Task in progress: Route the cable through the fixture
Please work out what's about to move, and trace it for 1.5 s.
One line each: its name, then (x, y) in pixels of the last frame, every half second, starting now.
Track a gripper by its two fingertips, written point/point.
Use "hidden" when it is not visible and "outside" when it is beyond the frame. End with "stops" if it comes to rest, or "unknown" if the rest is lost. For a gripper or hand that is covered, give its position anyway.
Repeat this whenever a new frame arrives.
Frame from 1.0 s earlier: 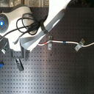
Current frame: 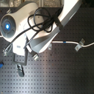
robot gripper: (24, 37)/(25, 36) (25, 36)/(25, 34) (25, 35)/(26, 33) (26, 33)/(27, 32)

